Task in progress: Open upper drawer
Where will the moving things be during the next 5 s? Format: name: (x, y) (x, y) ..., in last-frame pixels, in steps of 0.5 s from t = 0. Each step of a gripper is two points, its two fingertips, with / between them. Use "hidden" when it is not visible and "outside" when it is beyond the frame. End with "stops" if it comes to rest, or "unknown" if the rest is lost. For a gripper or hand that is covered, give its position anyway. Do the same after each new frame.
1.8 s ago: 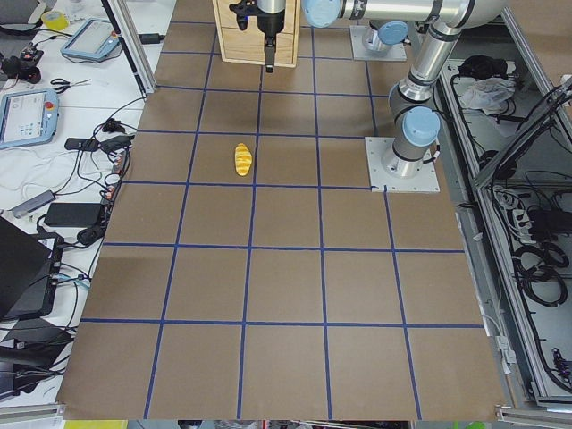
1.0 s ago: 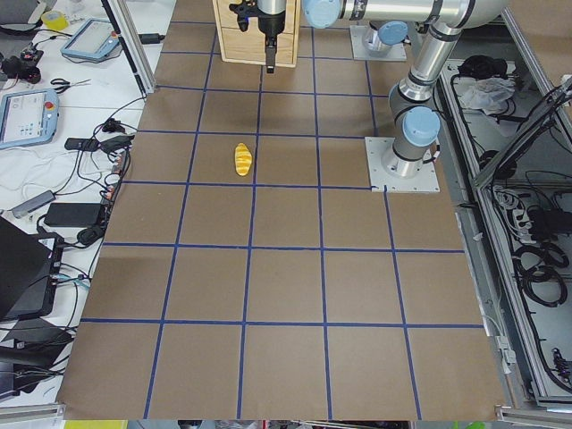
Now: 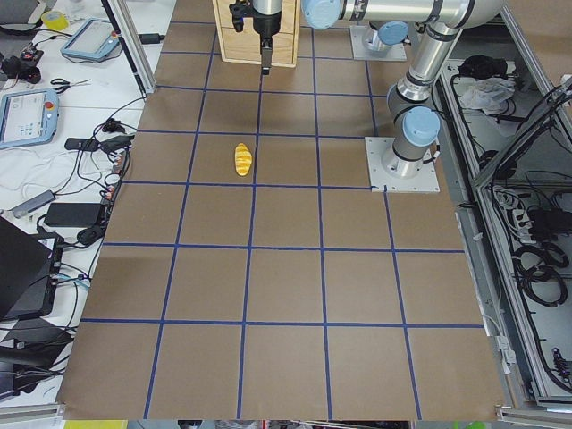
robot's left gripper: (269, 76)/(267, 56) (263, 78)/(260, 58) (251, 69)/(249, 47) (249, 51)/(246, 30) (250, 43)/(246, 22) (250, 36)/(246, 14) (252, 33)/(249, 12) (256, 30)/(252, 10) (258, 29)/(254, 8) stops

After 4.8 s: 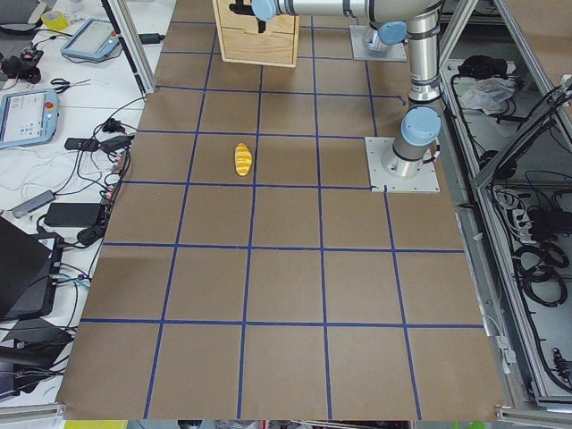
wooden drawer with black handle: (257, 4) (257, 4) (257, 4) (257, 5) (257, 6) (256, 8) (256, 11) (255, 15) (254, 19) (254, 23) (253, 26)
robot's left gripper: (261, 30)/(256, 10) (261, 33)/(256, 13) (260, 34)/(255, 14) (258, 36)/(255, 17) (258, 37)/(254, 18) (255, 39)/(251, 20) (252, 43)/(248, 24) (249, 47)/(245, 28) (245, 52)/(242, 33) (242, 56)/(239, 36) (241, 58)/(238, 39)

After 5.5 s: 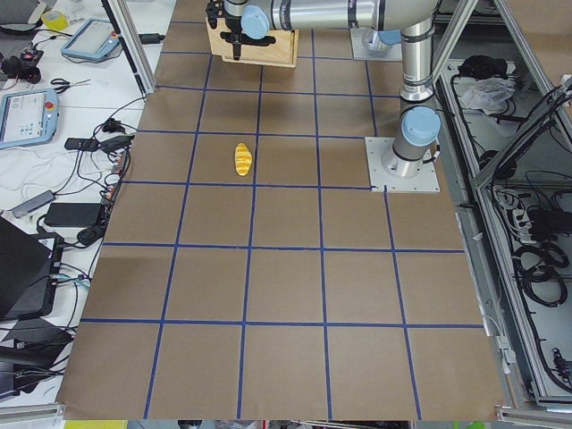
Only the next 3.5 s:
robot's left gripper: (239, 61)/(236, 42) (237, 64)/(235, 45) (237, 62)/(234, 42) (238, 62)/(234, 43) (245, 75)/(240, 57) (260, 80)/(256, 61) (266, 76)/(263, 57) (267, 77)/(264, 57)

